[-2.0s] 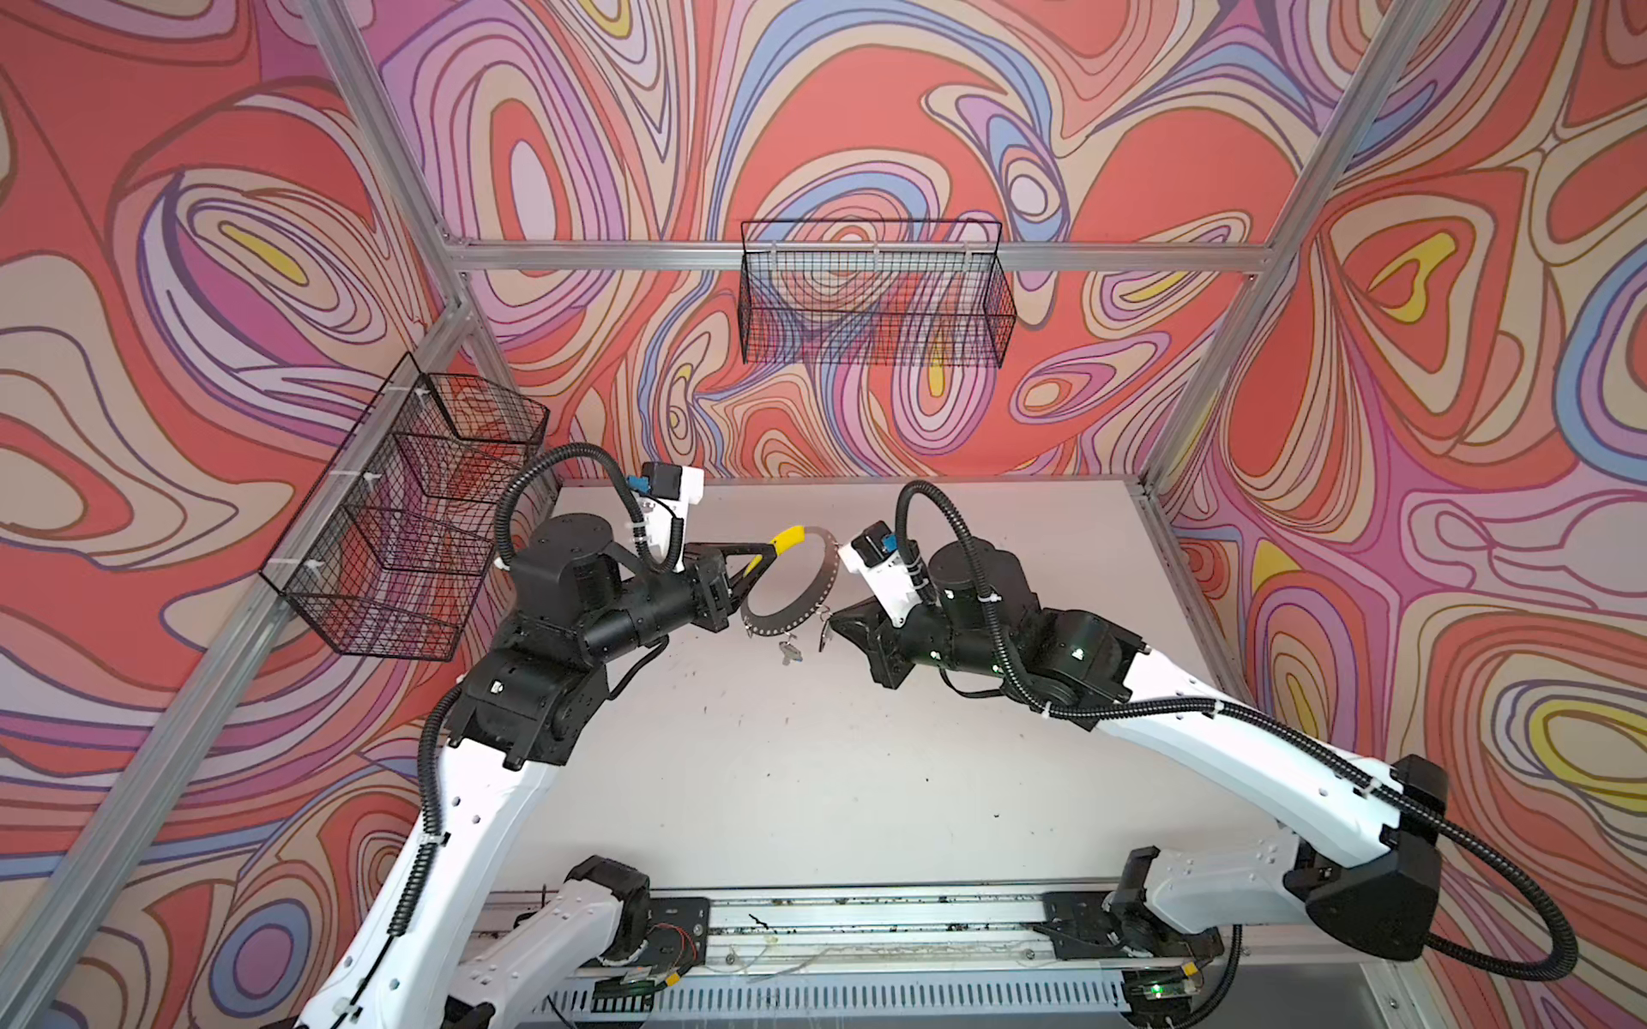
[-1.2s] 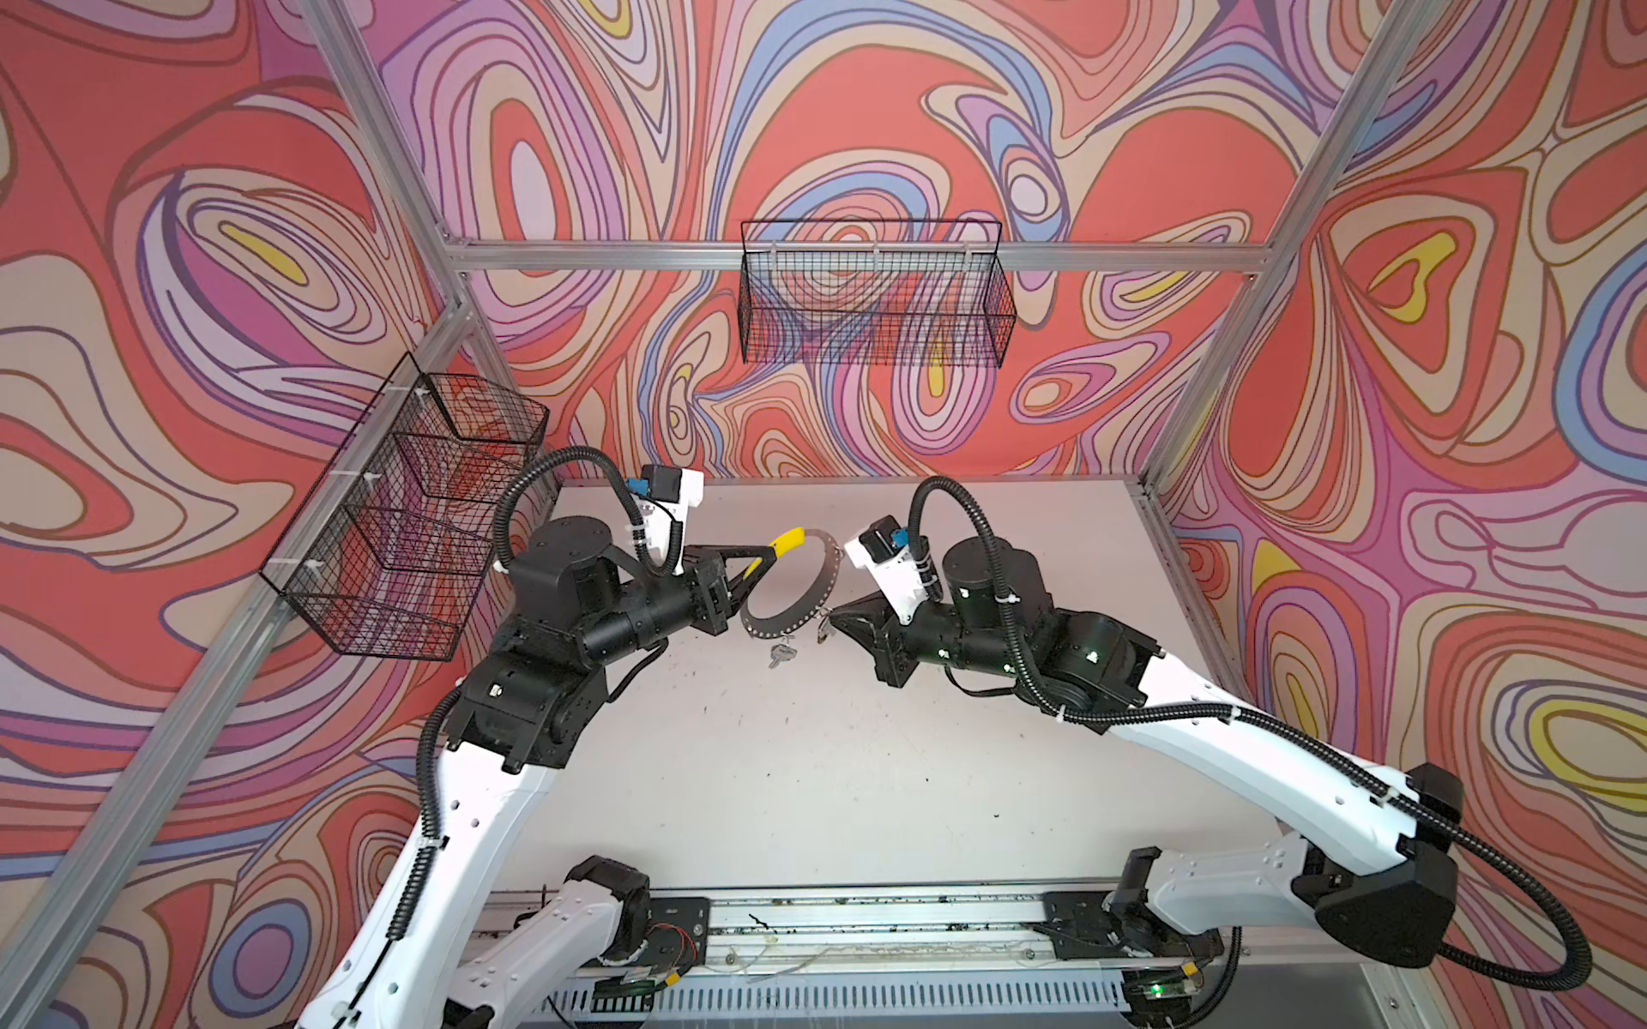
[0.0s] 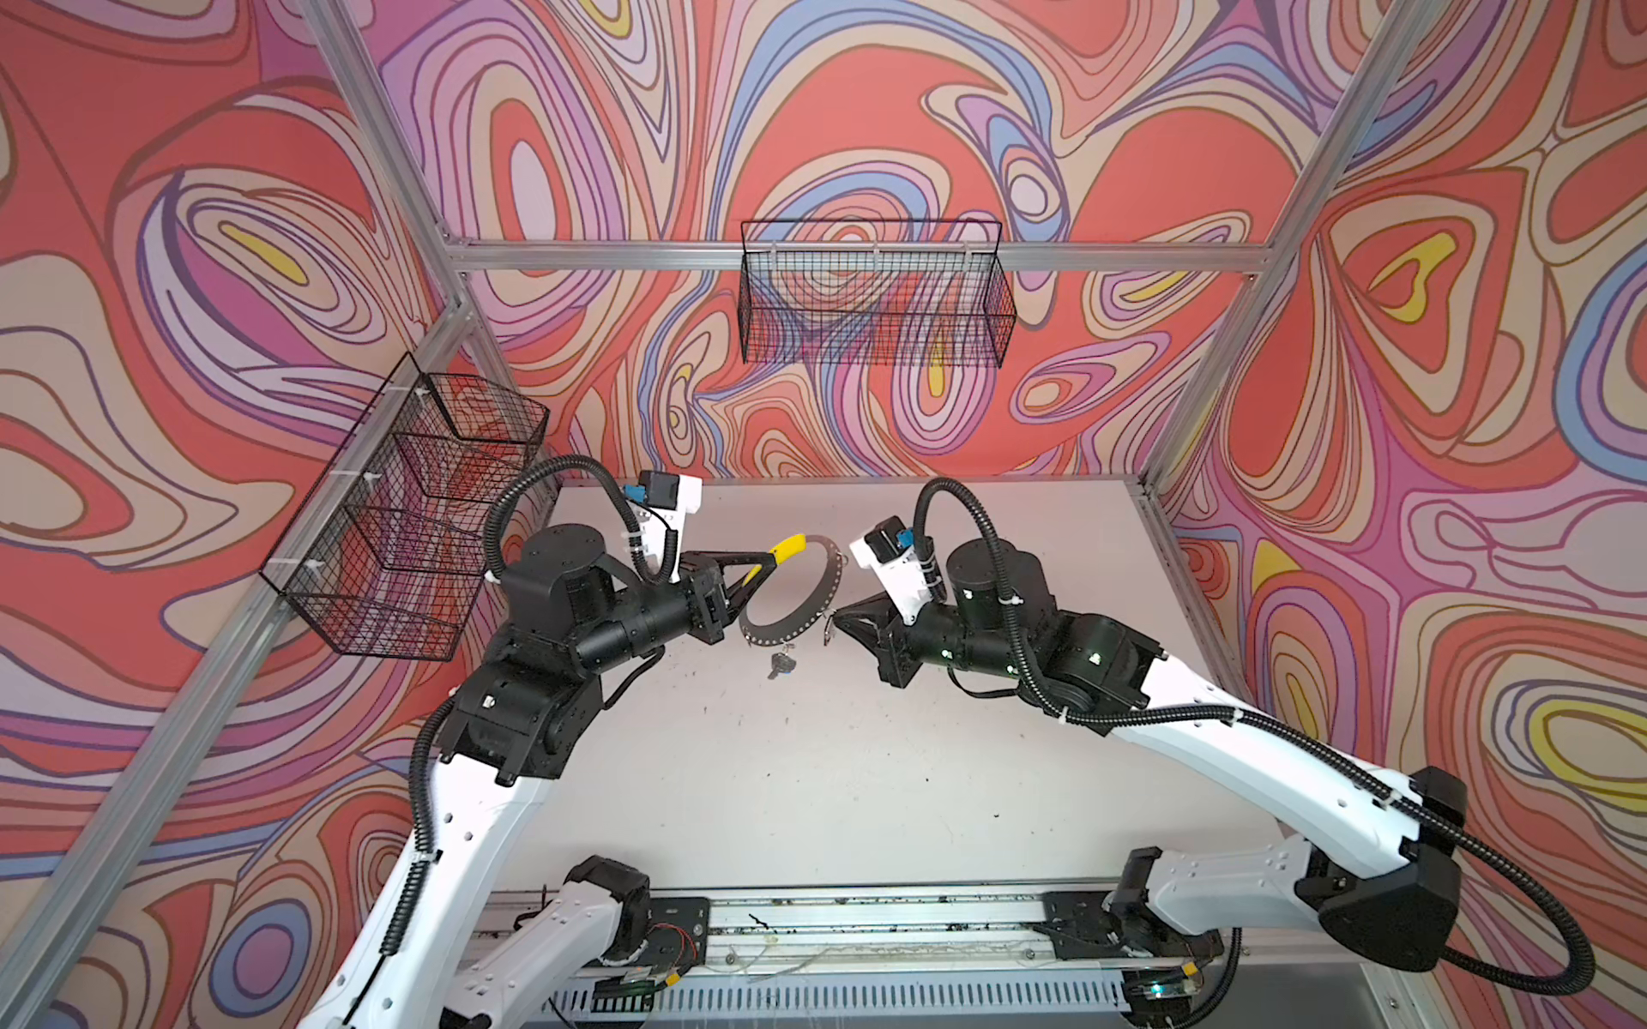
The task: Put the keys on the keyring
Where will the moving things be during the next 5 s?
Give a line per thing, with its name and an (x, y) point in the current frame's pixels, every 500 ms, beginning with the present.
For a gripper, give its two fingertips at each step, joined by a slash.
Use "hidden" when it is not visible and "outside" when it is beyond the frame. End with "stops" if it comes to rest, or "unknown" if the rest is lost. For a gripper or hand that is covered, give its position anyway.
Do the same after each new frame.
large metal keyring with yellow grip: (790, 589) (793, 587) (796, 580) (798, 569) (798, 566) (798, 566) (795, 587) (812, 624) (837, 648) (834, 631) (841, 629)
key with blue tag: (782, 666) (790, 663) (796, 655) (797, 644) (802, 644) (803, 644) (800, 656) (812, 671) (826, 669) (816, 647) hidden
robot's left gripper: (770, 560)/(772, 561) (771, 559)/(772, 559) (774, 546)/(775, 546) (772, 537)/(773, 537) (772, 536)/(773, 536) (771, 534)/(772, 534) (774, 557)/(775, 556) (748, 601)/(769, 589) (742, 624)/(765, 615) (823, 694)/(846, 694) (829, 645)/(855, 652)
robot's right gripper: (835, 619)/(835, 619) (837, 623)/(837, 623) (832, 634)/(843, 620) (847, 611)/(860, 595) (835, 597)/(842, 588) (834, 593)/(834, 593) (841, 611)/(841, 611) (835, 617)/(835, 617) (833, 617)/(833, 617) (845, 609)/(845, 609) (849, 606)/(849, 606)

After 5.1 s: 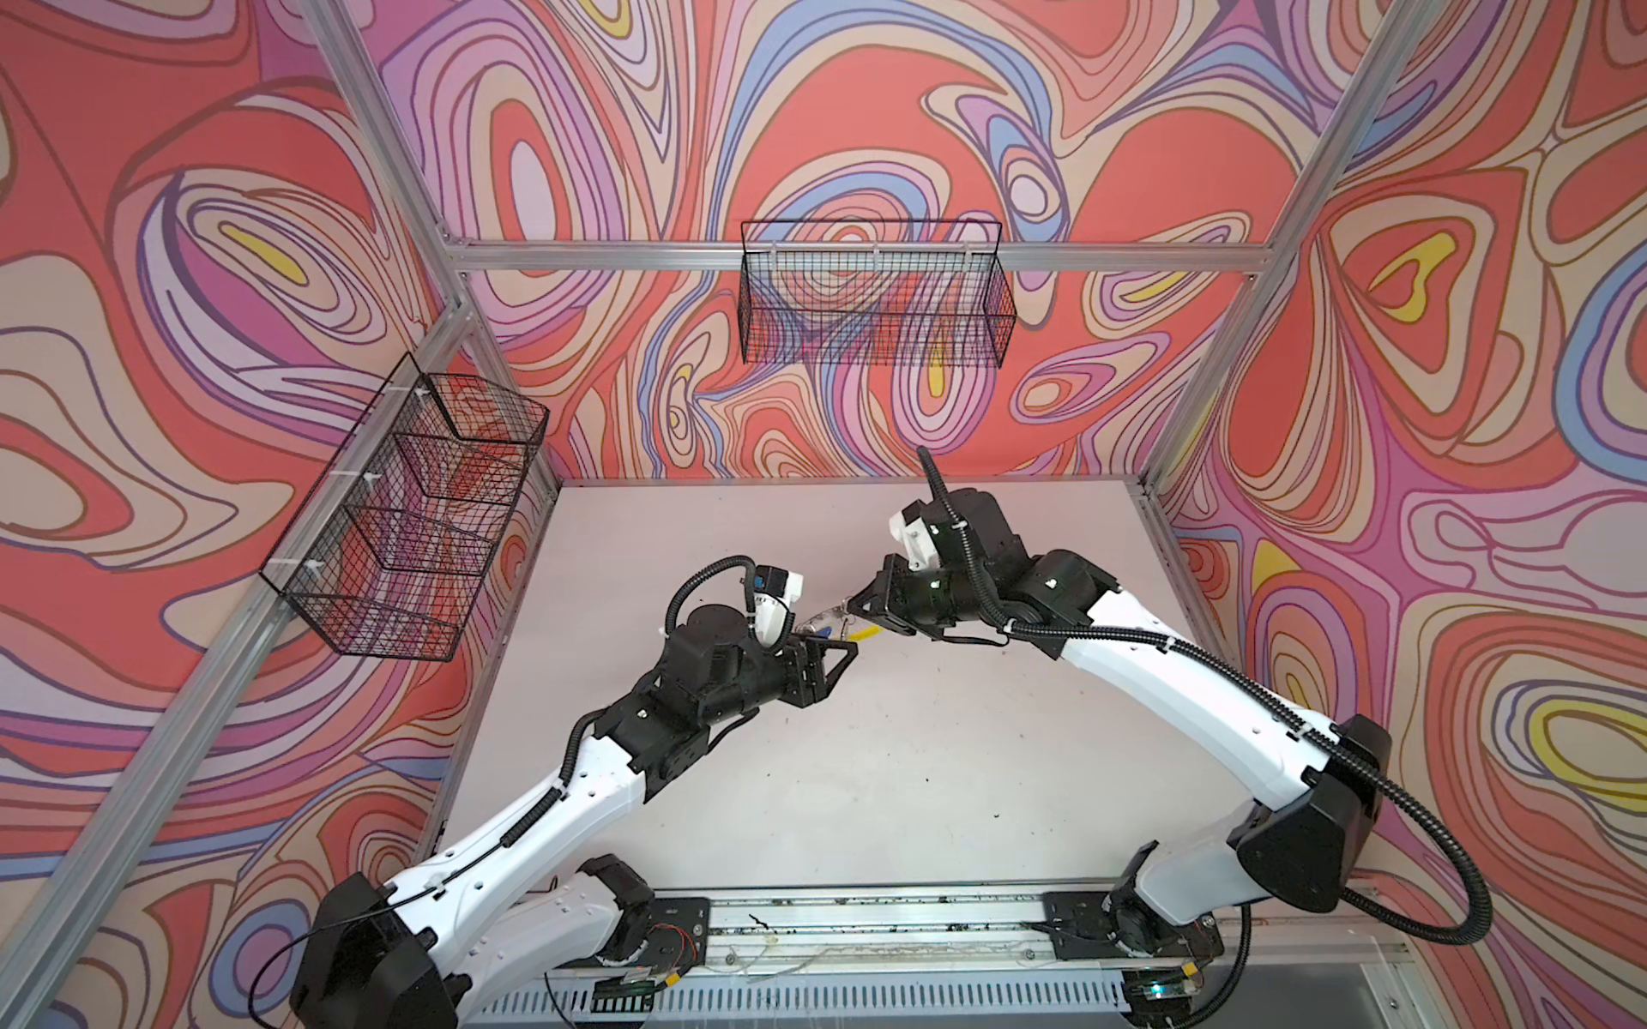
large metal keyring with yellow grip: (841, 628) (841, 625) (843, 625) (845, 625) (847, 625) (847, 627) (845, 630) (840, 637) (835, 655) (857, 678) (876, 694)
key with blue tag: hidden hidden hidden hidden hidden hidden hidden hidden (840, 709) (858, 731) (847, 756)
key with black tag: hidden hidden hidden hidden (834, 643) (834, 645) (832, 648) (831, 651) (834, 655) (844, 675) (851, 698)
robot's left gripper: (829, 642)/(855, 649) (837, 621)/(857, 627) (844, 626)/(845, 626) (838, 622)/(839, 622) (832, 630)/(834, 630) (831, 632)/(832, 632) (831, 634)/(832, 635) (828, 643)/(829, 643) (834, 641)/(835, 641) (841, 645)/(842, 646) (856, 690)/(857, 691)
robot's right gripper: (850, 606)/(850, 606) (846, 611)/(846, 611) (847, 612)/(847, 612) (851, 603)/(851, 603) (852, 606)/(852, 606) (851, 606)/(851, 606) (851, 609)/(851, 609) (848, 620)/(851, 621) (866, 619)/(886, 613) (862, 624)/(883, 605) (865, 580)/(886, 558)

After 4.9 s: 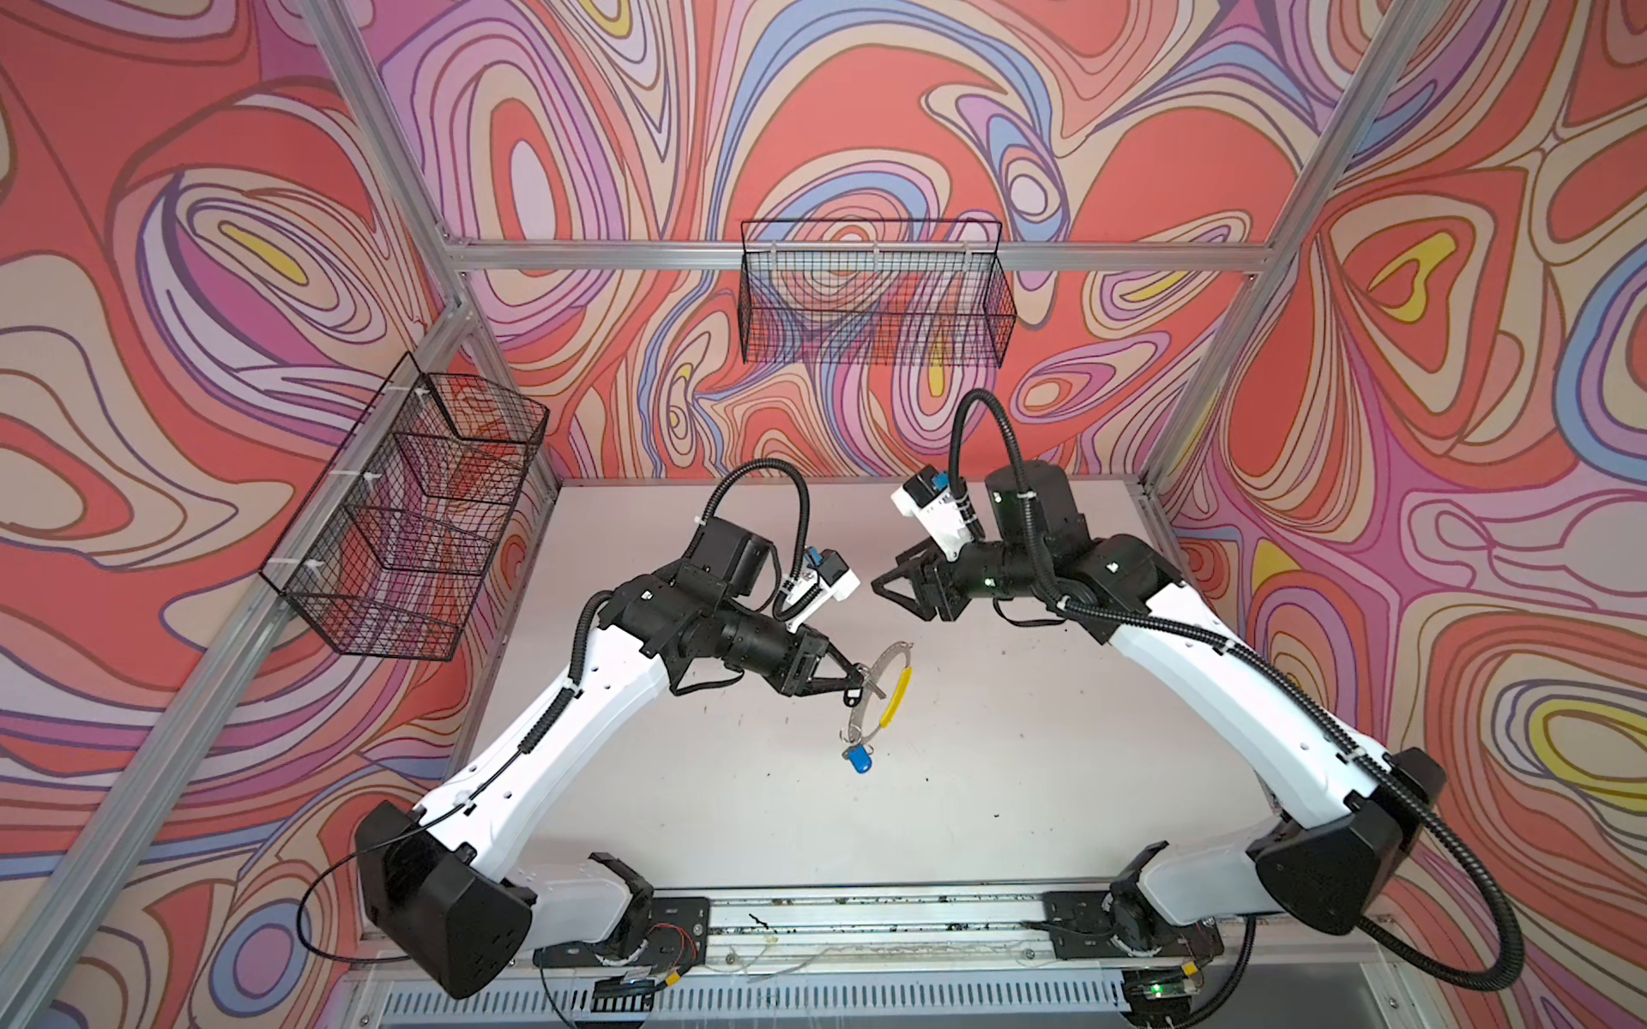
large metal keyring with yellow grip: (880, 689) (865, 707) (870, 706) (867, 704) (867, 700) (857, 656) (847, 646) (847, 646) (837, 643) stops
key with blue tag: (857, 756) (819, 749) (819, 732) (809, 721) (803, 713) (811, 623) hidden hidden hidden hidden hidden
key with black tag: (852, 695) (847, 707) (846, 706) (844, 704) (844, 700) (847, 684) (849, 664) (847, 664) (840, 661) (833, 640) (828, 638)
robot's left gripper: (858, 681)/(859, 682) (852, 698)/(853, 699) (853, 694)/(854, 695) (853, 692)/(853, 692) (853, 690)/(854, 690) (853, 674)/(854, 674) (854, 652)/(855, 653) (852, 654)/(853, 654) (836, 659)/(854, 672) (810, 623)/(829, 630) (819, 602)/(831, 604)
robot's right gripper: (873, 588)/(895, 565) (861, 661)/(870, 641) (874, 696)/(880, 669) (871, 715)/(881, 691) (885, 706)/(886, 704) (883, 671)/(883, 671) (867, 663)/(867, 663) (856, 661)/(856, 661) (847, 656)/(847, 656) (843, 642)/(843, 642) (841, 642)/(841, 642)

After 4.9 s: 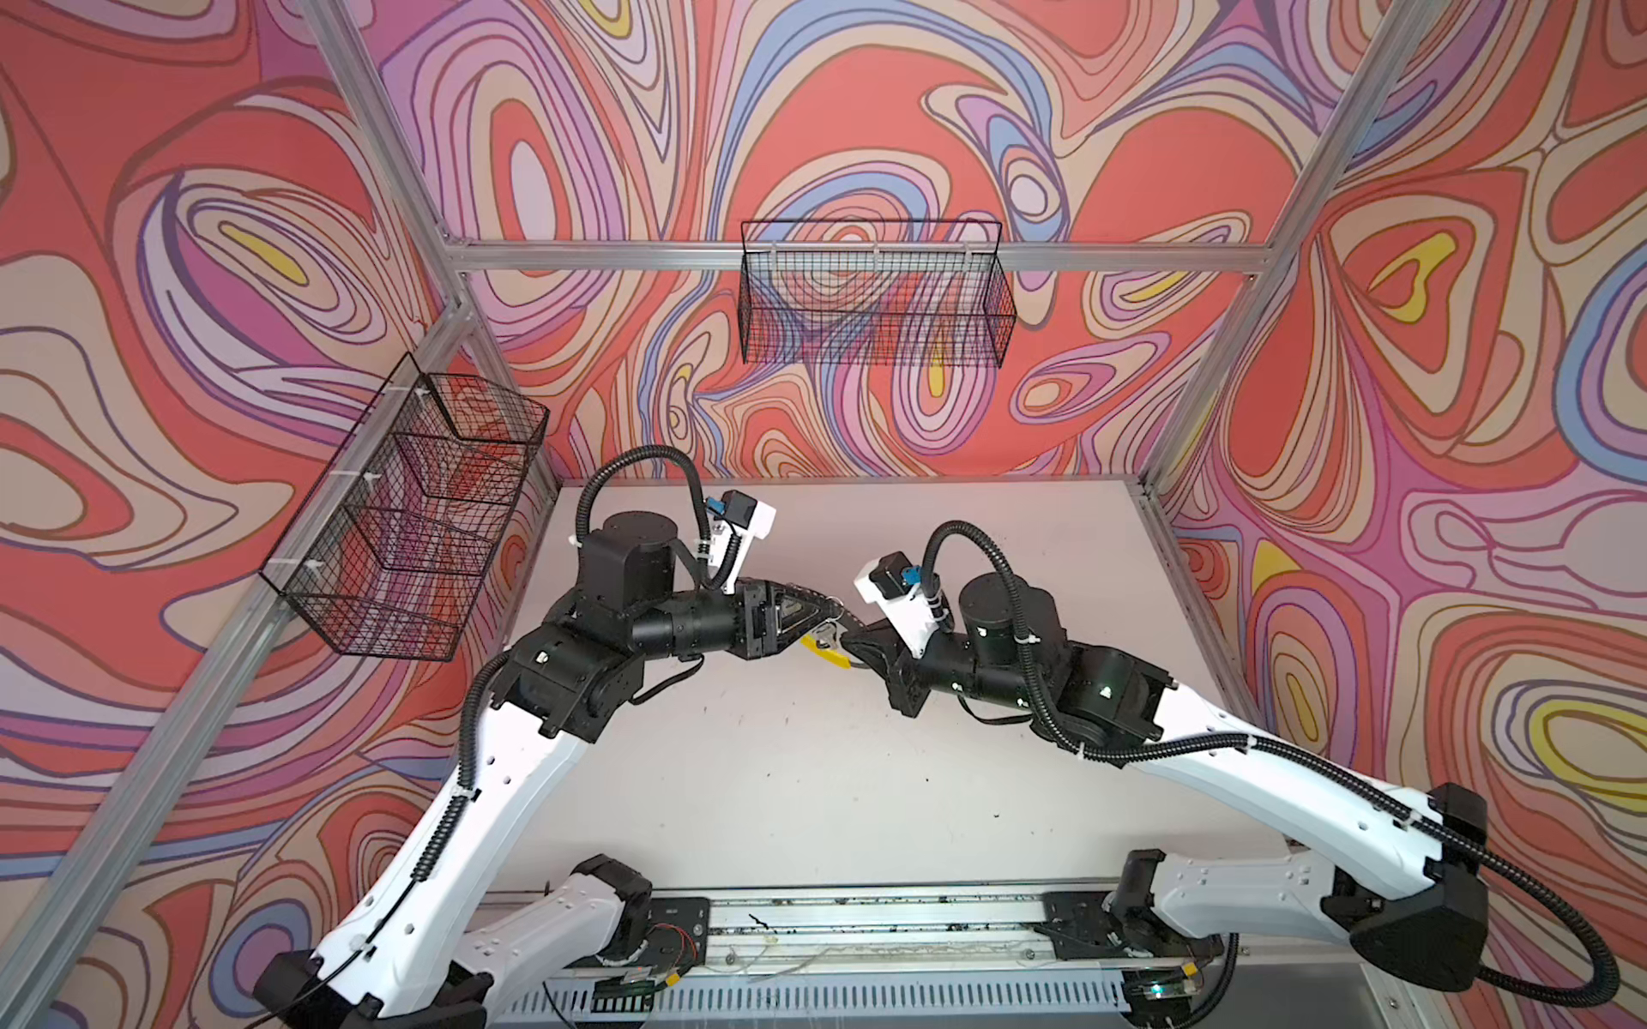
robot's left gripper: (816, 605)/(830, 608) (827, 596)/(836, 597) (828, 600)/(835, 601) (831, 605)/(834, 604) (826, 599)/(826, 599) (823, 591)/(823, 591) (826, 581)/(826, 581) (825, 573)/(825, 573) (826, 574)/(826, 574) (823, 575)/(840, 578) (816, 590)/(833, 593)
robot's right gripper: (842, 642)/(842, 642) (836, 644)/(836, 644) (836, 643)/(836, 643) (835, 643)/(835, 643) (834, 645)/(838, 639) (824, 614)/(853, 578) (811, 619)/(841, 581) (806, 590)/(830, 568) (822, 594)/(823, 593) (829, 602)/(830, 602) (837, 598)/(837, 597)

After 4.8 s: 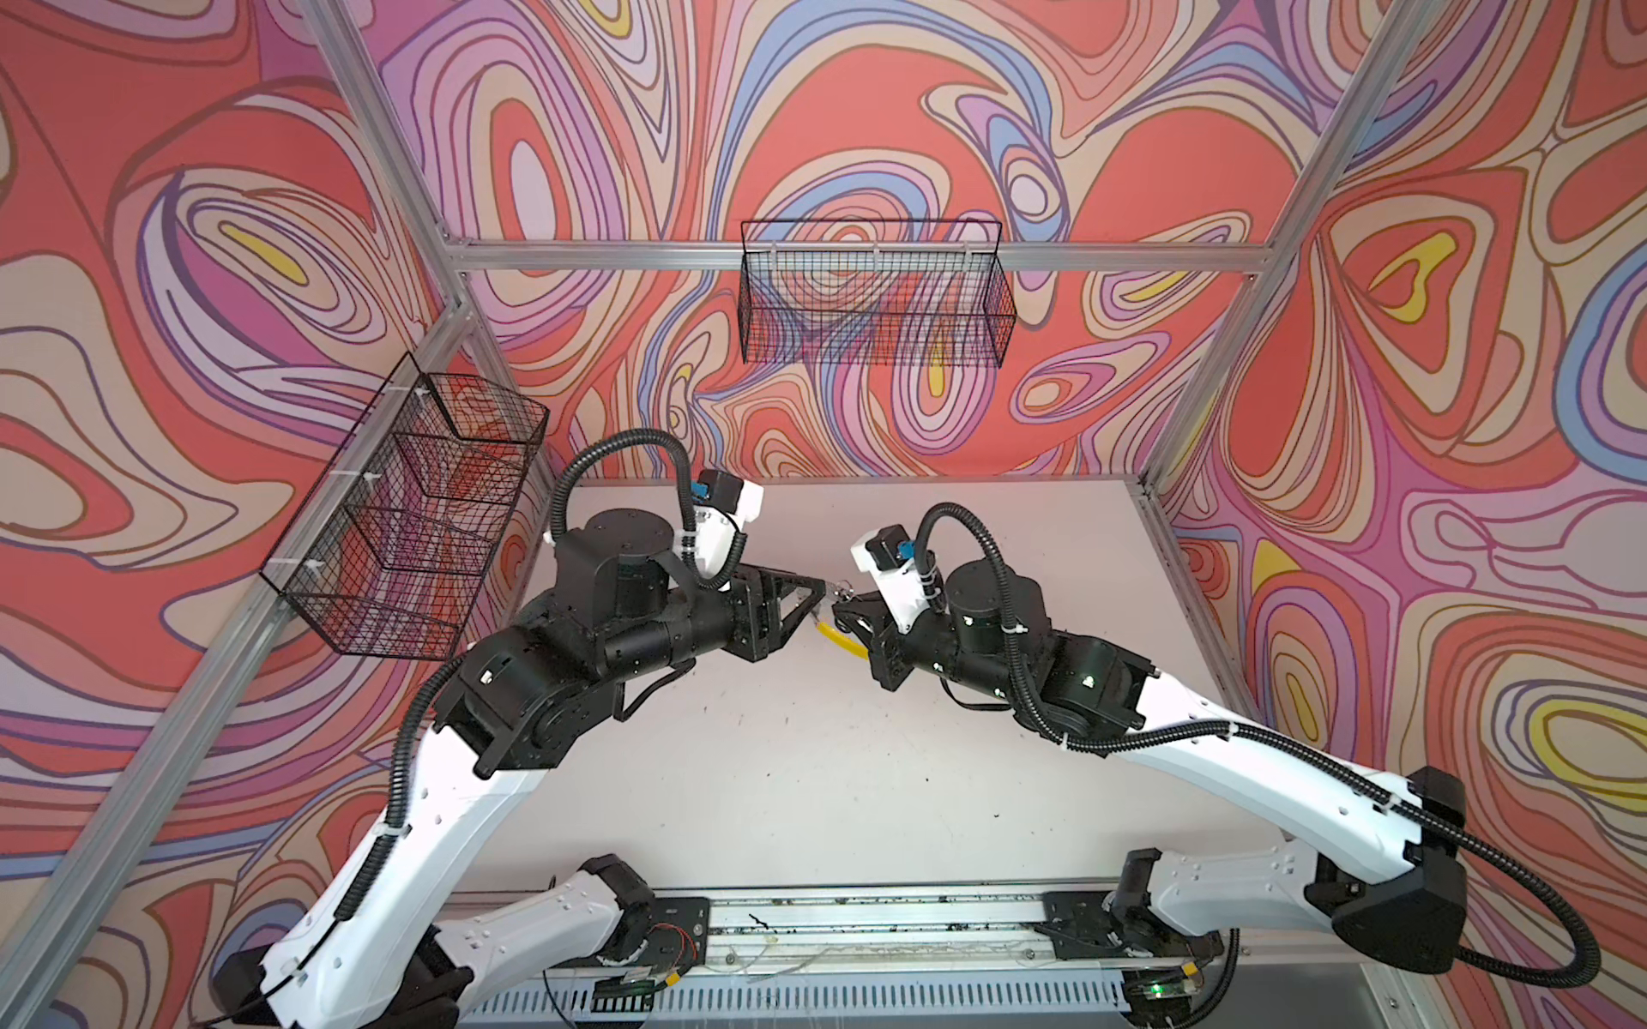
robot's left gripper: (800, 581)/(825, 587) (832, 583)/(849, 585) (826, 576)/(846, 580) (832, 575)/(849, 579) (847, 579)/(850, 579) (847, 578)/(847, 578) (836, 629)/(836, 629) (774, 614)/(796, 619) (814, 610)/(834, 613) (826, 611)/(834, 612) (833, 606)/(833, 606)

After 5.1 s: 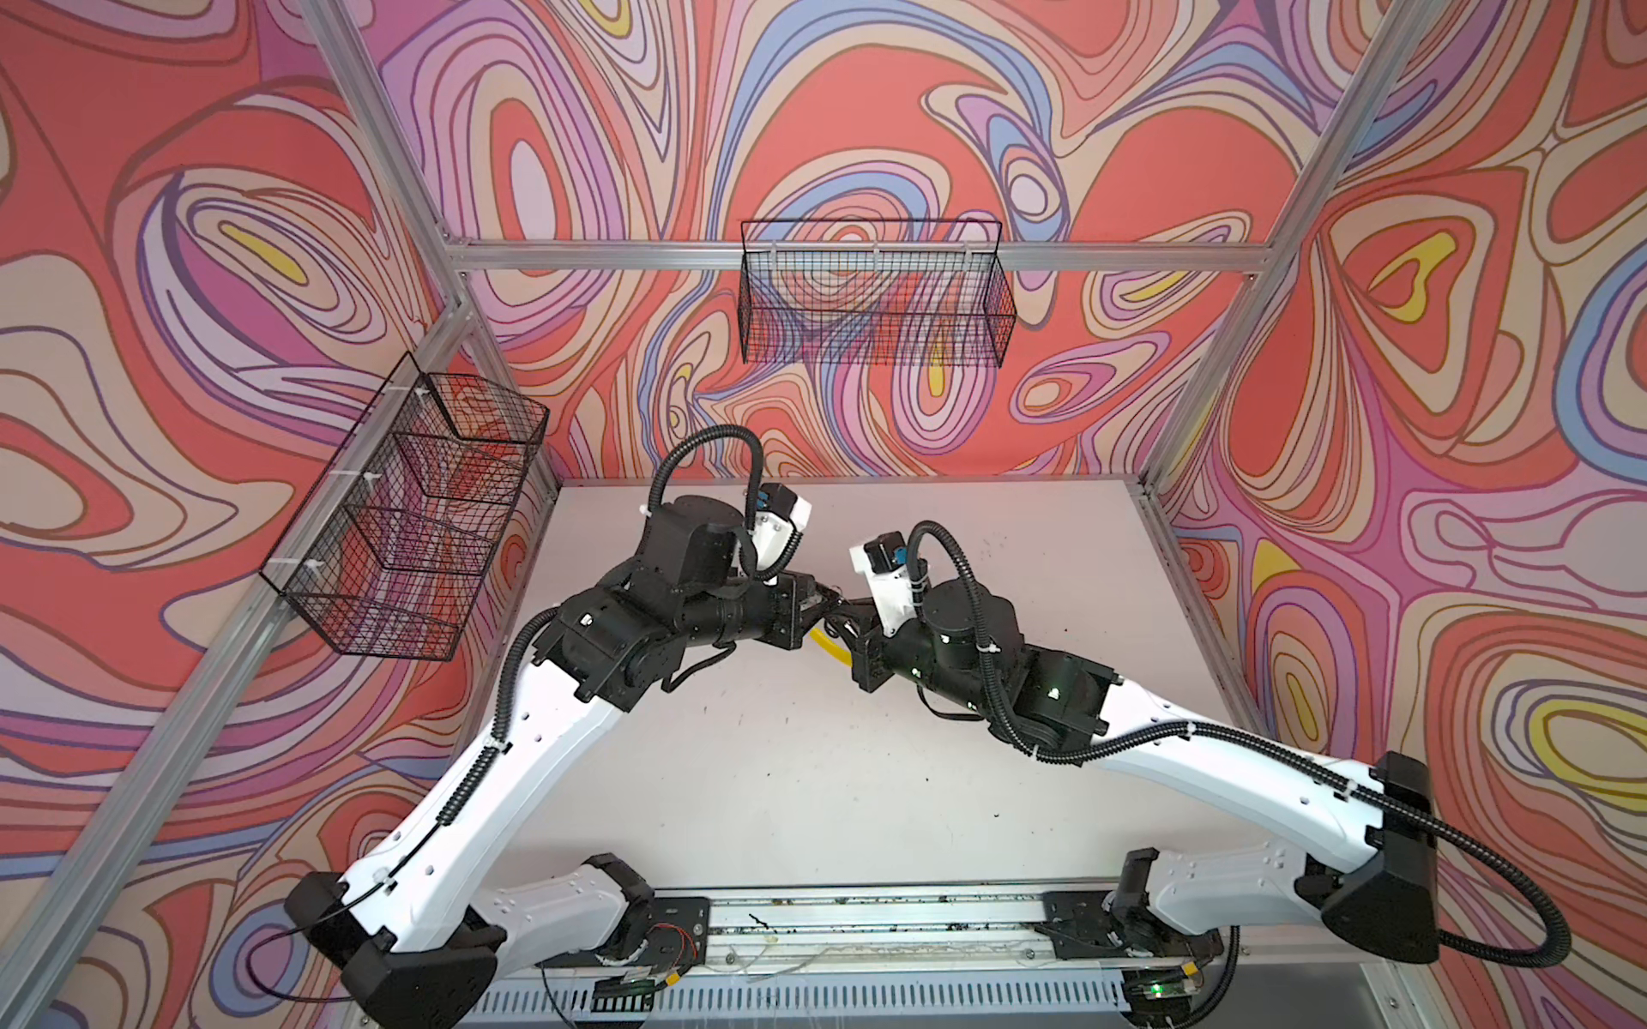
large metal keyring with yellow grip: (847, 635) (847, 647) (847, 659) (848, 659) (849, 657) (847, 656) (843, 653) (834, 670) (837, 640) stops
key with black tag: (834, 630) (837, 647) (841, 663) (841, 662) (839, 656) (837, 653) (833, 650) (823, 669) (835, 640) stops
robot's left gripper: (836, 600)/(836, 600) (829, 647)/(829, 647) (785, 641)/(811, 654) (803, 633)/(821, 632) (825, 619)/(841, 617) (840, 616)/(845, 615) (839, 614)/(839, 614) (824, 643)/(824, 643) (751, 632)/(788, 642) (790, 660)/(814, 655) (818, 638)/(819, 638)
robot's right gripper: (828, 609)/(829, 609) (835, 645)/(835, 645) (836, 654)/(837, 654) (829, 644)/(829, 643) (830, 638)/(830, 638) (830, 636)/(830, 636) (830, 635)/(830, 634) (813, 661)/(813, 661) (841, 620)/(841, 620) stops

